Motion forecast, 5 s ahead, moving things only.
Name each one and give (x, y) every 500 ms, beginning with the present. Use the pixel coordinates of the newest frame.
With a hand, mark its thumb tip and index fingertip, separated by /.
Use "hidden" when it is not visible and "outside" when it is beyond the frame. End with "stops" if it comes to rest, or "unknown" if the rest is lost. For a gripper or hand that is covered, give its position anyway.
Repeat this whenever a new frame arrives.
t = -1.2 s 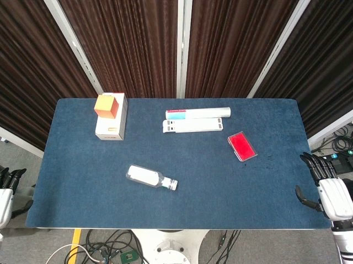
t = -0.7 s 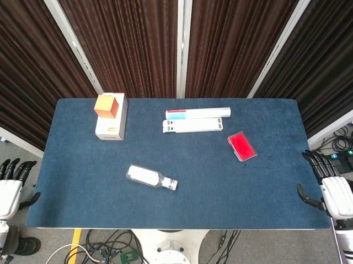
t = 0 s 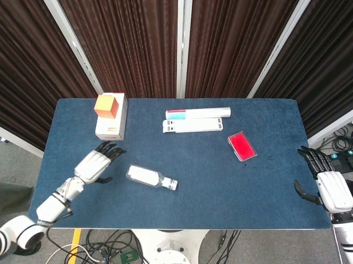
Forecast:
clear bottle with white label: (149, 177) (149, 177) (153, 175) (158, 174) (164, 175) (166, 175) stops
white bottle cap: (174, 185) (174, 185) (178, 176) (183, 171) (189, 171) (192, 171) (192, 172) (193, 172) stops
left robot hand: (112, 178)/(126, 151) (132, 183)/(147, 161) (142, 183)/(150, 163) (150, 185)/(153, 165) (156, 186)/(159, 166) (159, 185)/(161, 165) stops
right robot hand: (295, 180)/(298, 150) (295, 181)/(297, 150) (284, 181)/(283, 151) (250, 187)/(239, 154) (219, 191)/(203, 159) (211, 193)/(193, 161) (208, 195)/(191, 164) (208, 196)/(190, 165) (210, 193)/(192, 162) (209, 194)/(192, 163) (208, 196)/(190, 166)

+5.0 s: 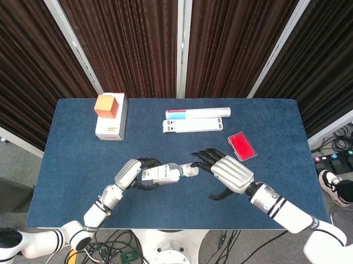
clear bottle with white label: (167, 173) (167, 174) (167, 174) (167, 174) (167, 174) (168, 174) (168, 174) (167, 174) (163, 173) (151, 171) (145, 171)
white bottle cap: (194, 169) (194, 170) (194, 171) (195, 171) (195, 171) (195, 170) (196, 170) (194, 168) (200, 164) (213, 164) (213, 168)
left robot hand: (159, 184)/(161, 164) (159, 184)/(161, 164) (159, 184)/(162, 164) (159, 184)/(162, 164) (159, 184)/(162, 164) (160, 185)/(162, 165) (161, 186)/(163, 165) (160, 186)/(162, 165) (155, 184)/(158, 164) (139, 182)/(145, 162) (121, 179)/(128, 151)
right robot hand: (208, 196)/(190, 166) (209, 195)/(192, 163) (211, 194)/(194, 163) (210, 195)/(192, 164) (209, 195)/(191, 165) (205, 188)/(189, 161) (200, 178)/(187, 159) (198, 175)/(187, 160) (203, 170)/(194, 157) (216, 171)/(207, 158) (215, 173)/(208, 163)

